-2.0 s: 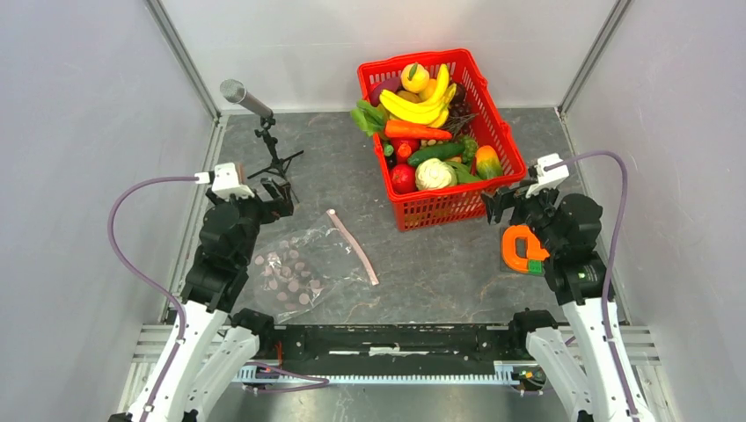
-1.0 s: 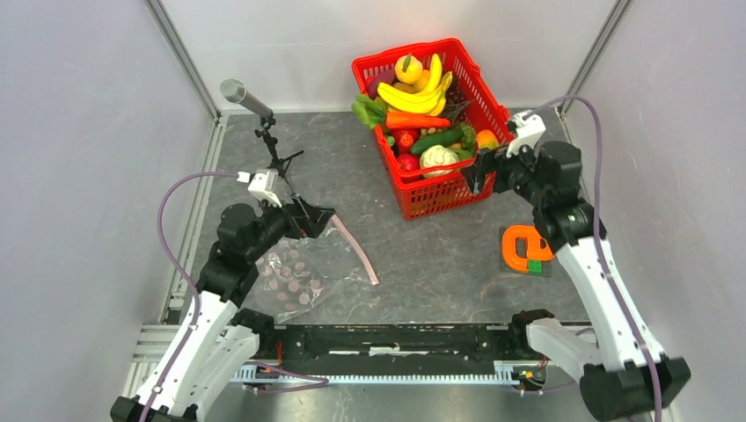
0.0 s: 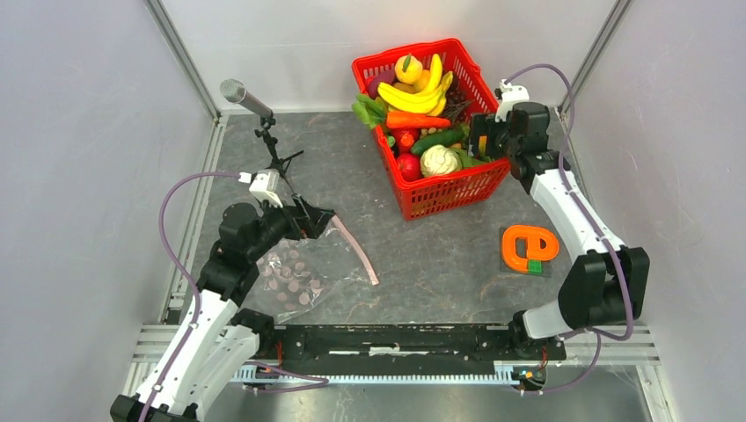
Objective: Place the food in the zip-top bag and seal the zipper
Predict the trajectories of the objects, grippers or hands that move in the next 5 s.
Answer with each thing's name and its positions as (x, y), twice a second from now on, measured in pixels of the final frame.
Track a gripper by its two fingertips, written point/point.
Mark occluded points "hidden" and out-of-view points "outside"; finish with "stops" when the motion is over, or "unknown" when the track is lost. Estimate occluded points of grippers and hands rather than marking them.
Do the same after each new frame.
red plastic basket: (435, 128) (452, 135) (457, 135) stops
pale green cabbage: (439, 161) (472, 170) stops
yellow banana bunch: (417, 91) (436, 99) stops
robot's left gripper: (307, 209)/(332, 210) (311, 213)/(336, 213) (313, 215)/(338, 215) (327, 231)/(355, 233) (312, 218)/(342, 217) (296, 220)/(326, 216) (266, 219)/(298, 209) (265, 223)/(297, 213) (270, 224)/(302, 215) stops
robot's right gripper: (470, 142)/(503, 139) (514, 141)/(550, 144) (515, 163)/(550, 166) (462, 215)/(480, 196) (454, 234)/(464, 211) (387, 262)/(394, 245) (359, 265)/(368, 252) (348, 260)/(361, 249) (358, 256)/(371, 248) (352, 262)/(363, 255) (358, 262)/(358, 262)

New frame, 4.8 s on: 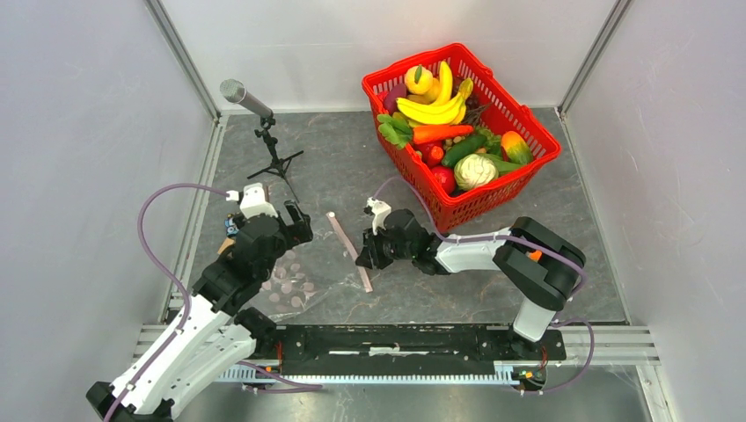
clear zip-top bag with pink dots: (307, 269) (310, 271) (313, 272) (318, 270) (321, 269) (321, 283) (328, 292) (333, 298) (330, 298) (328, 278) (349, 216)
robot's left gripper: (274, 225)/(306, 216) (277, 226)/(309, 218) (309, 230)/(337, 226) (320, 214)/(345, 209) (335, 216)/(360, 214) (336, 228)/(354, 227) (329, 228)/(346, 227) (309, 221)/(330, 219) (309, 224)/(330, 222) (316, 222)/(338, 221) (339, 184)/(361, 183)
robot's right gripper: (357, 262)/(360, 260) (355, 259)/(355, 259) (356, 255)/(356, 255) (362, 247)/(362, 247) (365, 241)/(365, 241) (364, 243)/(364, 243) (367, 247)/(367, 246) (376, 281)/(388, 269) (374, 283)/(378, 279) (371, 263)/(371, 263) (380, 210)/(380, 210)

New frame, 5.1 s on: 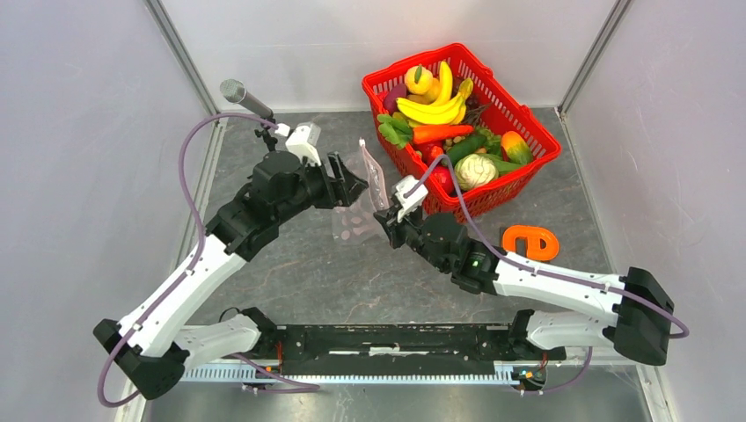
clear zip-top bag with pink dots: (358, 196) (354, 200) (346, 217) (340, 223) (335, 227) (333, 225) (330, 223) (330, 222) (331, 222) (328, 215) (319, 233)
robot's left gripper: (343, 184)/(366, 183) (354, 198)/(372, 198) (356, 206)/(362, 206) (352, 208)/(357, 208) (350, 211)/(350, 211) (347, 215)/(347, 215) (347, 216)/(347, 216) (346, 217)/(347, 217) (346, 222)/(346, 222) (325, 222)/(325, 222) (340, 221)/(340, 221)
robot's right gripper: (376, 212)/(376, 212) (374, 216)/(374, 216) (371, 222)/(371, 222) (364, 230)/(364, 230) (365, 228)/(372, 221) (358, 225)/(366, 219) (354, 225)/(363, 218) (361, 222)/(361, 222) (367, 217)/(367, 217) (391, 204)/(391, 204) (366, 203)/(366, 203)

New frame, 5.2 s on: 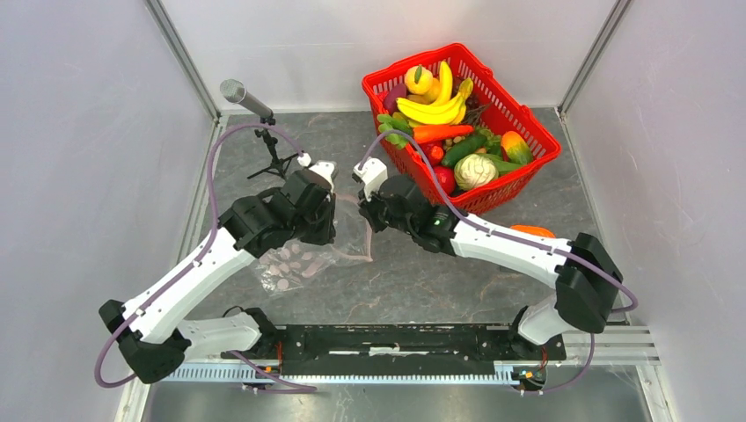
robot's right gripper: (362, 209)/(362, 209) (378, 210)/(378, 210) (359, 218)/(369, 208) (385, 184)/(406, 170) (457, 132)/(492, 127) (460, 155)/(494, 147) (456, 163)/(489, 152) (455, 167)/(487, 155) (458, 168)/(491, 156) (456, 173)/(484, 162) (466, 167)/(483, 161)

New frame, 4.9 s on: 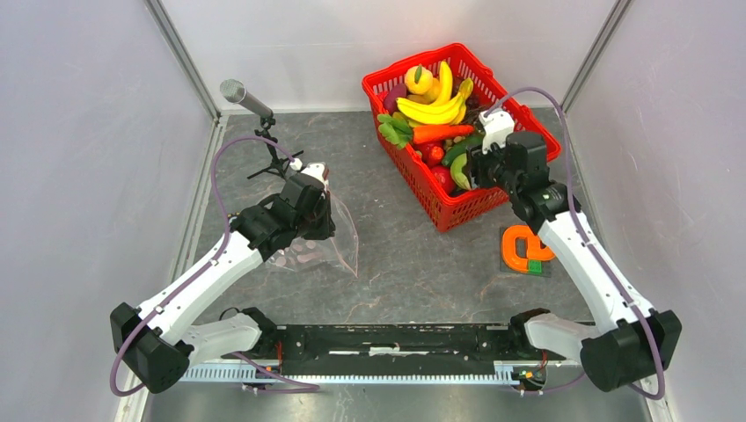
clear zip-top bag with pink dots: (312, 234) (313, 234) (319, 233) (325, 234) (326, 240) (321, 248) (335, 240) (347, 238) (340, 242) stops
pale green cabbage: (470, 170) (453, 165) (401, 207) (371, 231) (374, 219) (371, 222) (380, 231) (385, 239) (376, 239) (367, 233) (366, 234)
robot's left gripper: (333, 227)/(333, 227) (334, 228)/(334, 228) (340, 226)/(340, 226) (346, 222)/(346, 222) (350, 225)/(350, 225) (356, 225)/(356, 225) (364, 229)/(364, 229) (377, 236)/(377, 236) (370, 226)/(370, 226) (364, 222)/(364, 222) (361, 223)/(361, 223)
robot's right gripper: (466, 168)/(482, 162) (451, 162)/(466, 153) (393, 208)/(400, 193) (363, 247)/(367, 230) (370, 218)/(382, 206) (360, 226)/(370, 211) (378, 250)/(382, 230) (383, 254)/(383, 227) (379, 245)/(389, 205) (385, 215)/(408, 197) (392, 210)/(401, 204)

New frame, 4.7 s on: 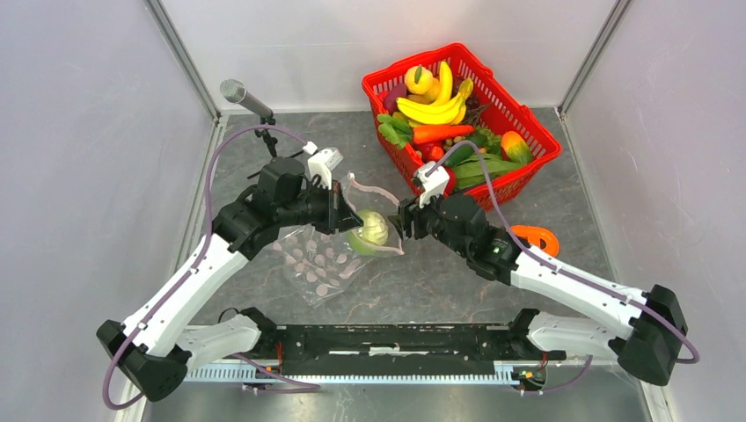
clear zip-top bag with pink dots: (336, 242) (334, 244) (342, 235) (360, 208) (328, 237) stops
pale green cabbage: (367, 233) (365, 235) (365, 226) (353, 224) (324, 280) (323, 271) stops
robot's left gripper: (362, 222)/(362, 222) (361, 223)/(361, 223) (352, 219)/(352, 219) (342, 200)/(342, 200) (326, 211)/(326, 211) (335, 212)/(335, 212) (341, 216)/(341, 216) (353, 219)/(353, 219) stops
robot's right gripper: (390, 214)/(409, 202) (388, 214)/(396, 209) (390, 210)/(390, 210) (386, 200)/(386, 200) (369, 206)/(369, 206) (377, 210)/(382, 205) (393, 180)/(416, 163) (446, 122)/(480, 117) (456, 94)/(484, 98) (450, 84)/(469, 86) (459, 91)/(463, 91)

